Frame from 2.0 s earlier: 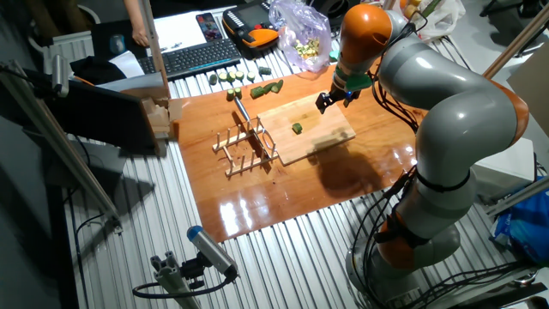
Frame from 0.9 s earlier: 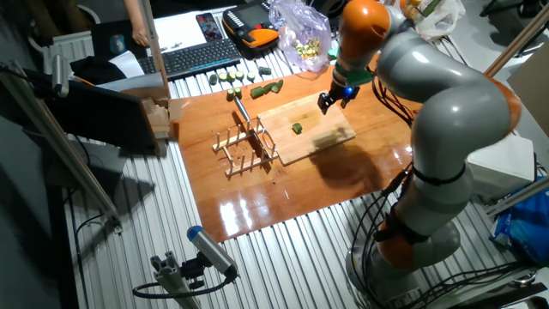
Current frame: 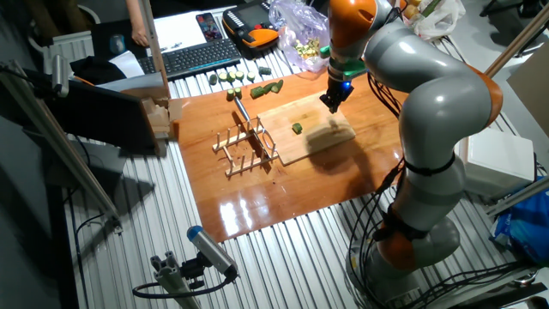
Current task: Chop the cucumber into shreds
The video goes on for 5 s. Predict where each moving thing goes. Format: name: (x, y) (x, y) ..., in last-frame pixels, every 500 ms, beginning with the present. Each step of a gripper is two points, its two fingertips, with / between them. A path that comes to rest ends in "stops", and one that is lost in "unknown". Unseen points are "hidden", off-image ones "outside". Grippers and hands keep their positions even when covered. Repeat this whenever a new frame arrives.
gripper: (329, 113)/(332, 111) (330, 112)/(330, 112) (330, 112)/(330, 112) (330, 112)/(330, 112) (328, 111)/(328, 111) (311, 102)/(311, 102) (299, 112)/(299, 112) (285, 116)/(285, 116) (271, 119)/(271, 119) (262, 122)/(262, 122) (255, 124)/(257, 123)

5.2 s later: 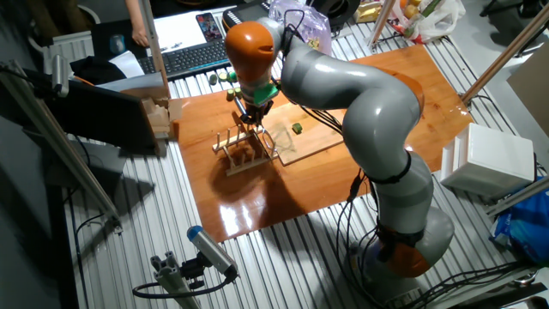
gripper: (256, 125)/(258, 123) (252, 130)/(258, 126) (251, 132)/(257, 128) (251, 135)/(257, 130) (252, 137)/(259, 133) (254, 138)/(257, 136) (256, 137)/(257, 136) (256, 131)/(257, 131) (255, 127)/(255, 126) (255, 132)/(256, 131) (256, 133)/(257, 133)

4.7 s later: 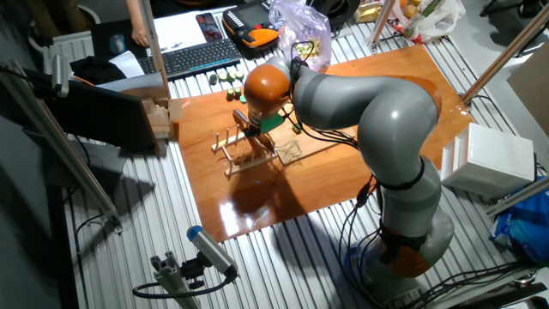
steel kitchen knife: (252, 136) (252, 136) (252, 136) (253, 135) (254, 134) (256, 133) (258, 132) (259, 130) (261, 127) (266, 121) (278, 114)
gripper: (256, 133)/(256, 133) (257, 134)/(258, 134) (257, 135)/(259, 133) (253, 136)/(260, 132) (252, 137)/(258, 133) (255, 136)/(257, 135) (257, 135)/(258, 135) (259, 132)/(260, 132) (259, 131)/(260, 130) (262, 120)/(263, 120) (275, 112)/(275, 112)

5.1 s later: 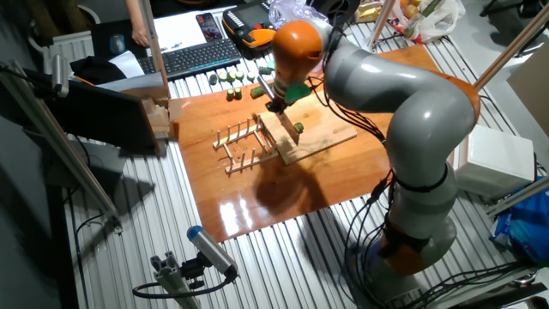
steel kitchen knife: (280, 112) (286, 113) (287, 114) (287, 115) (289, 115) (294, 114) (299, 112) (301, 110) (301, 111) (302, 113) (303, 116)
gripper: (278, 112)/(278, 112) (285, 114)/(286, 113) (285, 115)/(286, 115) (284, 117)/(285, 116) (285, 116)/(285, 116) (291, 116)/(292, 116) (298, 110)/(298, 110) (296, 111)/(296, 111) (298, 111)/(298, 110) (299, 112)/(299, 112) (299, 116)/(299, 116)

